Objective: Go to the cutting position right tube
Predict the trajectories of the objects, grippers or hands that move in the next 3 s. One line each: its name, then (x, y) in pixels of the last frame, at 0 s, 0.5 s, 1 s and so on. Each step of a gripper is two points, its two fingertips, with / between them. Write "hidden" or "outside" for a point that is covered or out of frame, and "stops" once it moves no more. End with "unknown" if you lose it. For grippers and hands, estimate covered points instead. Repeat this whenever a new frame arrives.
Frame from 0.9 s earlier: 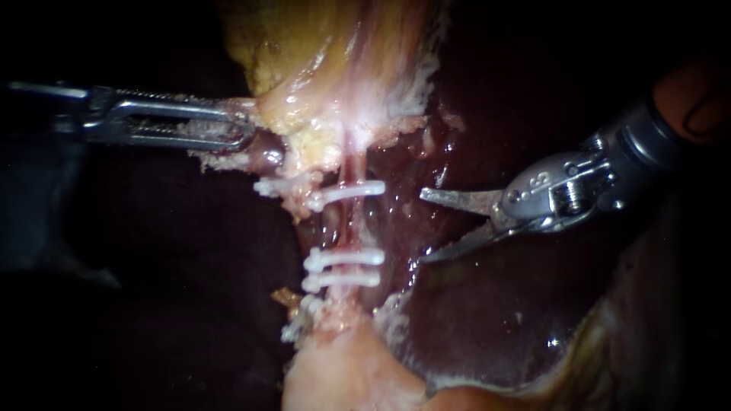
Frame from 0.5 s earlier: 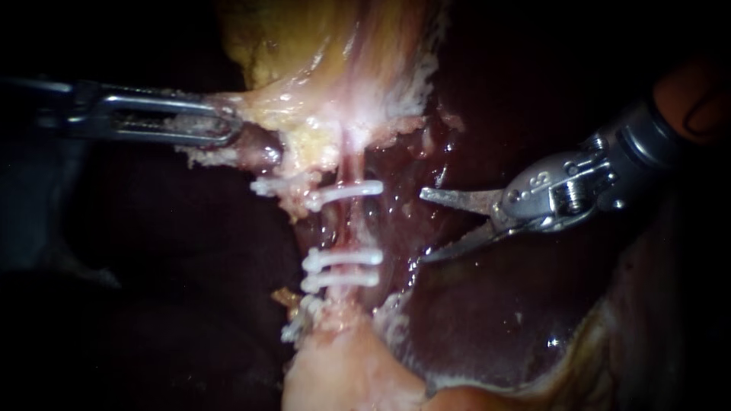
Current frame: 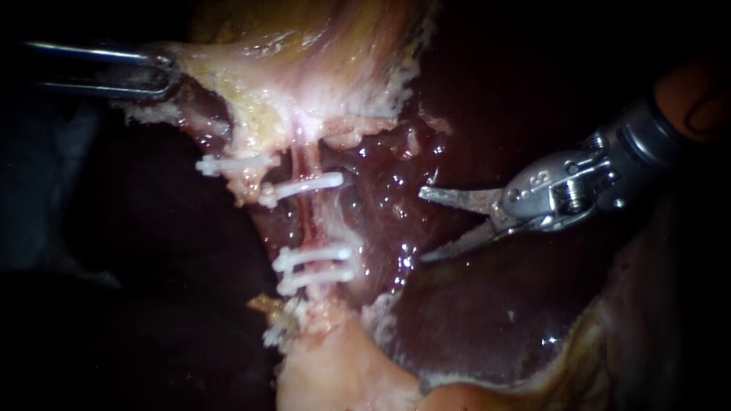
pink tube with white clips: (312, 219) (312, 221) (313, 222) (310, 224) (304, 224) (299, 227) (295, 237)
right gripper: (420, 193)/(420, 259) (377, 194)/(368, 256) (334, 196)/(317, 253) (305, 205)/(286, 262) (279, 210)/(257, 266) (251, 216)/(234, 270) (224, 232)/(223, 293)

